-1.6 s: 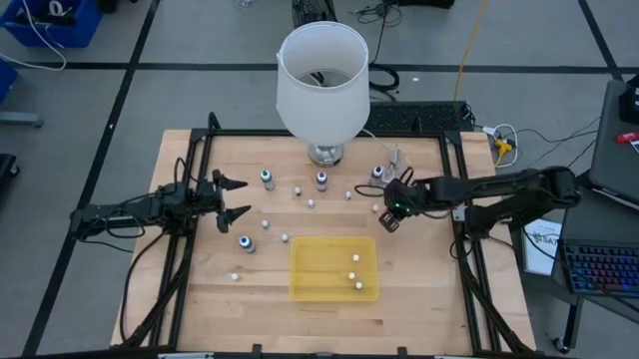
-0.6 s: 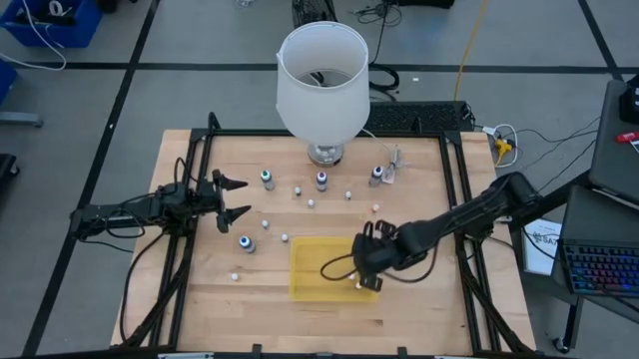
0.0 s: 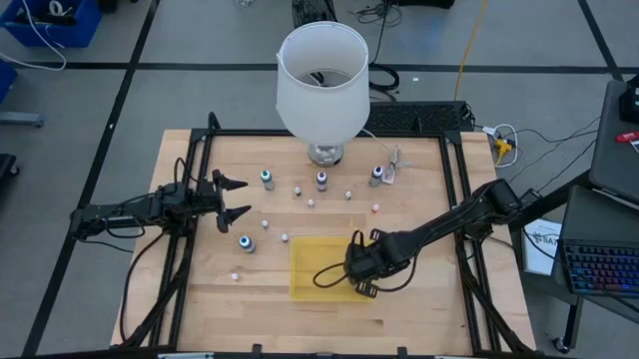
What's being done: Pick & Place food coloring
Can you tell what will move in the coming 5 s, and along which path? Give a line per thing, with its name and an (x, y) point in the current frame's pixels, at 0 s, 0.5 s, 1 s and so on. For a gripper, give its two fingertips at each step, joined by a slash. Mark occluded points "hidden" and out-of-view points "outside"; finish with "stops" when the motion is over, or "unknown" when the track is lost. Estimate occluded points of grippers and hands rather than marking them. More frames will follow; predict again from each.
robot's right gripper: (363, 267)/(364, 264) (361, 270)/(361, 267) (359, 274)/(362, 264) (360, 262)/(363, 253) (371, 219)/(376, 210) (373, 209)/(381, 199) (372, 210)/(380, 201) (368, 209)/(376, 200) (370, 204)/(373, 201) (353, 214)/(355, 211) (340, 242)/(341, 239)

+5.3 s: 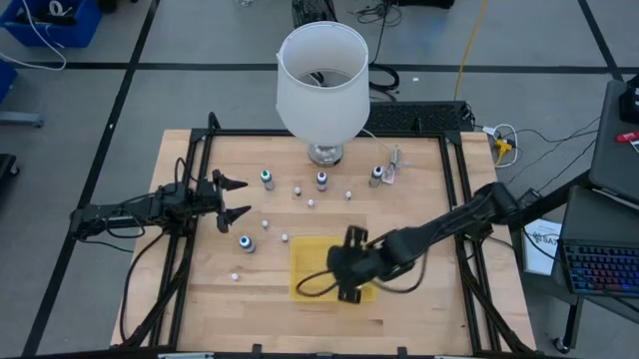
robot's right gripper: (335, 266)/(336, 262) (339, 285)/(339, 282) (331, 288)/(331, 285) (332, 289)/(332, 284) (339, 291)/(339, 287) (340, 292)/(341, 285) (335, 292)/(336, 281) (351, 230)/(356, 219) (368, 170)/(379, 159) (372, 169)/(383, 161) (370, 177)/(380, 169)

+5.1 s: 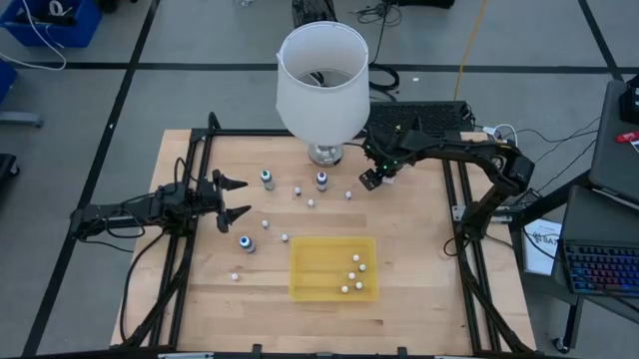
dark food coloring bottle: hidden hidden hidden (360, 219) hidden hidden hidden hidden hidden (365, 249) (365, 249)
robot's right gripper: (370, 178)/(380, 170) (369, 174)/(376, 169) (364, 182)/(369, 176) (362, 211)/(366, 204) (366, 240)/(370, 232) (364, 251)/(368, 243) (363, 252)/(367, 244) (361, 253)/(367, 243) (361, 253)/(368, 241) (359, 221)/(367, 212) (345, 185)/(352, 178)

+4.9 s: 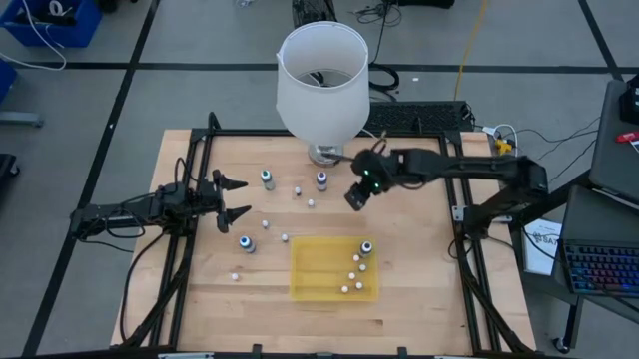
robot's right gripper: (350, 191)/(357, 184) (348, 187)/(354, 181) (344, 192)/(350, 184) (345, 196)/(351, 189) (344, 195)/(349, 189) (340, 196)/(342, 194) (337, 217)/(338, 214) (336, 255)/(337, 253) (342, 264)/(343, 261) stops

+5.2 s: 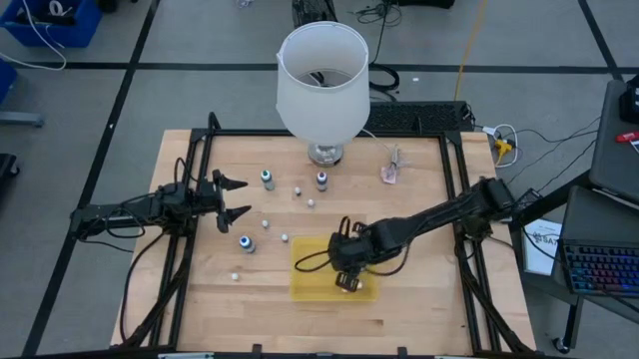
robot's left gripper: (249, 184)/(253, 206) (249, 184)/(253, 206) (249, 184)/(253, 206) (249, 184)/(253, 206) (249, 184)/(253, 206) (249, 184)/(253, 206) (249, 184)/(253, 206) (249, 184)/(253, 206) (247, 178)/(250, 199) (250, 175)/(256, 192) (284, 154)/(296, 174)
robot's right gripper: (340, 265)/(343, 257) (364, 257)/(363, 249) (398, 240)/(397, 231) (401, 206)/(401, 197) (403, 200)/(404, 192) (397, 207)/(397, 200) stops

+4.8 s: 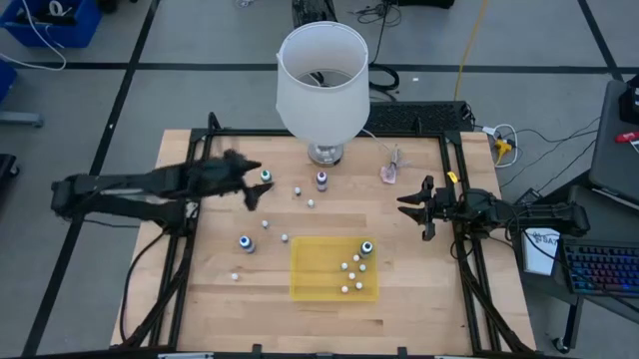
purple food coloring bottle: (321, 182) (321, 182) hidden hidden hidden hidden (318, 204) (310, 240) hidden hidden hidden
robot's left gripper: (265, 164)/(276, 182) (309, 154)/(321, 174) (319, 165)/(328, 185) (318, 167)/(327, 187) (320, 172)/(325, 183) (322, 176)/(325, 184) (321, 186)/(324, 195) (307, 230)/(310, 240) (306, 243)/(309, 252) (302, 239)/(305, 247) (300, 236)/(305, 248)

